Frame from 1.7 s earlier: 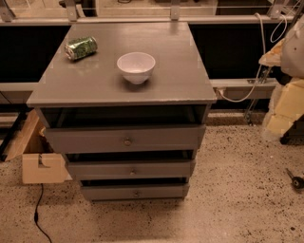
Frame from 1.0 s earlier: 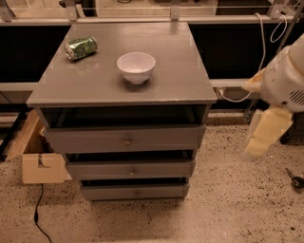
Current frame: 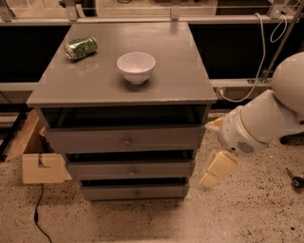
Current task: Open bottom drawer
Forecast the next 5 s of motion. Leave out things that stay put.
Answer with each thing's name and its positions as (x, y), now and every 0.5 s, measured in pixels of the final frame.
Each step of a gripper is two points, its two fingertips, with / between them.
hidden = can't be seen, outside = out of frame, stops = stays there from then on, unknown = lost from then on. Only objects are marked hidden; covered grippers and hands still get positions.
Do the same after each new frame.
robot gripper with yellow fingers: (205, 126)/(202, 189) (199, 143)/(196, 202) (189, 155)/(187, 209) (180, 163)/(178, 212) (176, 167)/(174, 213) (173, 177)/(172, 220) (169, 184)/(170, 226) (165, 190)/(167, 230) (164, 191)/(166, 230) (162, 187)/(165, 226) (162, 183)/(164, 220)

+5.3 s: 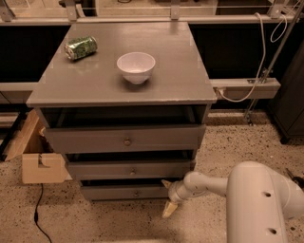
gray drawer with round knob: (135, 190) (135, 190) (135, 190) (135, 190) (135, 195) (135, 199) stops
robot gripper with yellow fingers: (162, 180)/(164, 217) (164, 179)/(165, 215) (166, 178)/(166, 213) (166, 180)/(164, 206) (166, 189)/(165, 206) (166, 199)/(166, 210) (167, 203)/(167, 214) (167, 202)/(167, 214) (167, 202)/(168, 219) (168, 202)/(170, 228) (168, 202)/(172, 236)

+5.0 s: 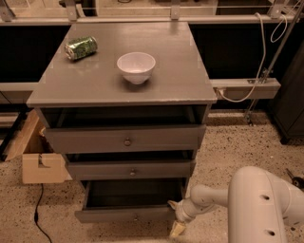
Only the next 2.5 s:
gray drawer with round knob: (134, 201) (134, 205) (134, 212) stops
robot gripper with yellow fingers: (168, 202)/(172, 236) (169, 210)/(169, 234) (169, 223)/(171, 235) (169, 224)/(171, 236) (170, 224)/(171, 236) (177, 213)/(181, 241)

